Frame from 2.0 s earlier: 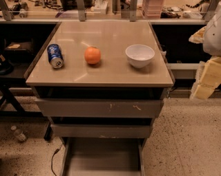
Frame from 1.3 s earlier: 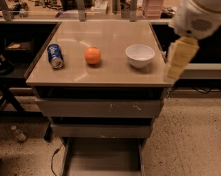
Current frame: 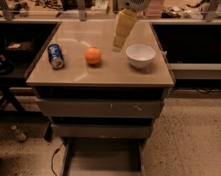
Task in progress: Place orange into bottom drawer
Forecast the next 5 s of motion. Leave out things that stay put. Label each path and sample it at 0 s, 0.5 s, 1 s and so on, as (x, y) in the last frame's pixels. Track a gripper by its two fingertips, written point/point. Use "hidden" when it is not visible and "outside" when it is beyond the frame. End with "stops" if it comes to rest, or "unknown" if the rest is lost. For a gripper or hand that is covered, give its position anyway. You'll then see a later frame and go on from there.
robot gripper: (116, 50)/(119, 6) (111, 49)/(115, 9) (106, 48)/(111, 12) (102, 51)/(107, 19) (99, 64)/(105, 33) (98, 64)/(105, 34) (94, 65)/(101, 35) (90, 65)/(97, 36) (88, 65)/(93, 41) (88, 64)/(91, 47) (87, 63)/(90, 51)

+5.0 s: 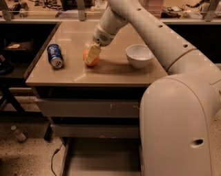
orange: (91, 57) (93, 57) (97, 58) (103, 67) (104, 73) (105, 81) (109, 100) (111, 114) (111, 114) (109, 130) (109, 138)
robot gripper: (87, 63)/(90, 51) (88, 63)/(91, 51) (93, 64)/(96, 51) (97, 73)/(100, 59) (98, 79)/(101, 65) (99, 87)/(102, 73) (101, 106)/(104, 92) (104, 120)/(106, 106) (104, 121)/(106, 107) (102, 136)/(105, 124) (102, 143)/(104, 133)

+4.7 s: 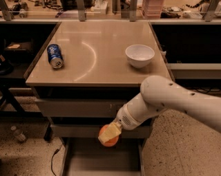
orange: (109, 135) (109, 140) (110, 144) (110, 148) (109, 151) (109, 154) (107, 159) (104, 163) (103, 164) stops
robot gripper: (102, 141)/(104, 130) (102, 145)/(105, 134) (103, 149)/(105, 139) (103, 152)/(105, 144) (103, 154)/(105, 147) (103, 156)/(105, 150) (101, 161)/(103, 155) (99, 165)/(100, 159) (97, 165)/(99, 160) stops

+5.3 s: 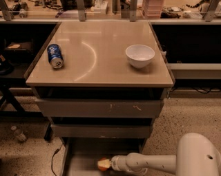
orange: (103, 164) (104, 164) (104, 164) (105, 164) (105, 164) (105, 164) (105, 164) (108, 164) (111, 164) (109, 166) (111, 166)
robot gripper: (98, 164)/(99, 161) (99, 163)/(100, 160) (99, 163)/(100, 161) (100, 163)/(101, 161) (100, 163)/(101, 161) (100, 163)/(101, 161) (100, 163)/(101, 161) (99, 164)/(101, 161) (98, 164)/(100, 162) (100, 159)/(103, 159) (104, 153)/(106, 155)

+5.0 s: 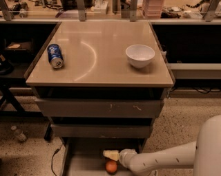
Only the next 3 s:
robot gripper: (104, 153)/(106, 155) (107, 155)/(108, 158) (110, 157)/(111, 160) (127, 167)/(127, 170) outside outside outside

